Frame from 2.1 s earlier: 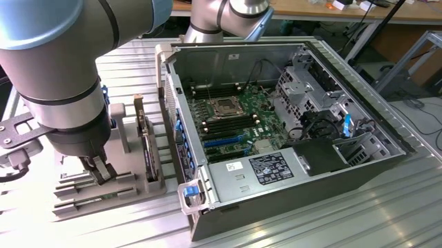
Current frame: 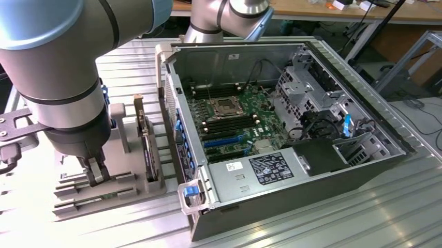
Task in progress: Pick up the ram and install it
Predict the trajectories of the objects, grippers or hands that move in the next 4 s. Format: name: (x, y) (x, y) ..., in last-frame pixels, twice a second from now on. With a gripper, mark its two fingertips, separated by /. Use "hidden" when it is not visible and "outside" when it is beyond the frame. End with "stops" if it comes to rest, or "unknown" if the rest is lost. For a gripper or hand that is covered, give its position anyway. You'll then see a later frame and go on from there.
robot gripper: (101, 183)/(97, 172) (99, 184)/(97, 172) (98, 192)/(97, 180) (98, 204)/(97, 192) (100, 207)/(99, 195) (100, 208)/(99, 195) (99, 206)/(99, 194) (100, 209)/(99, 196) (101, 211)/(100, 199)

